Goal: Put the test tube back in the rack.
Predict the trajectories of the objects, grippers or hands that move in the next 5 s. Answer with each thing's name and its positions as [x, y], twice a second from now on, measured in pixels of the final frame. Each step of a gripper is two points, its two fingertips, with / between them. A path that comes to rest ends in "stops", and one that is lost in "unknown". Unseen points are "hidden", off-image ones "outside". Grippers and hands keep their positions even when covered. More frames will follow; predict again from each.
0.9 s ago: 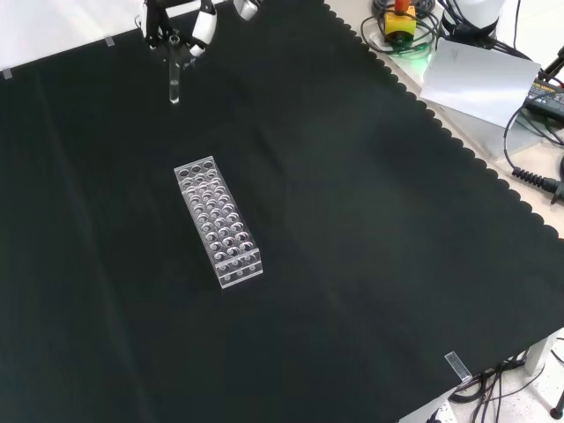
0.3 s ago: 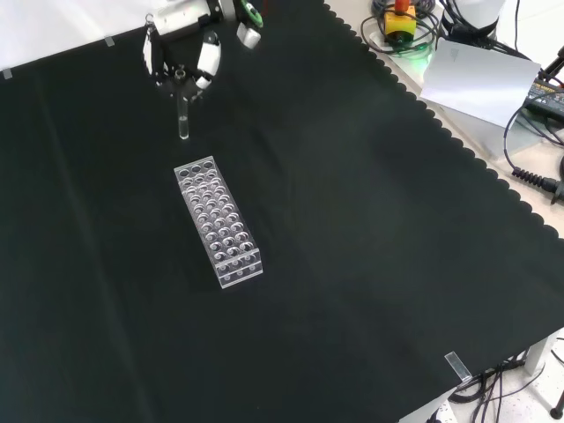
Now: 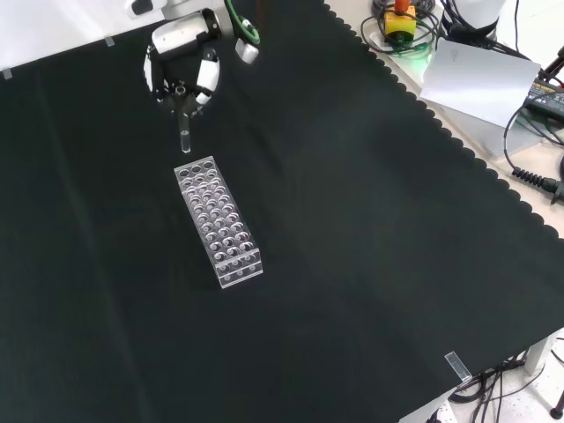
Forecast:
clear test tube: [183, 121] [183, 138] [182, 146] [179, 148] [177, 151] [176, 155] [179, 161] [185, 168] [186, 171] stops
black and white robot gripper: [175, 106]/[189, 108] [174, 127]/[188, 129] [173, 134]/[187, 135] [169, 136]/[183, 137] [165, 138]/[179, 139] [165, 142]/[179, 143] [167, 148]/[181, 149] [175, 158]/[188, 158] [170, 162]/[192, 161] [143, 151]/[189, 149] [131, 127]/[183, 124]

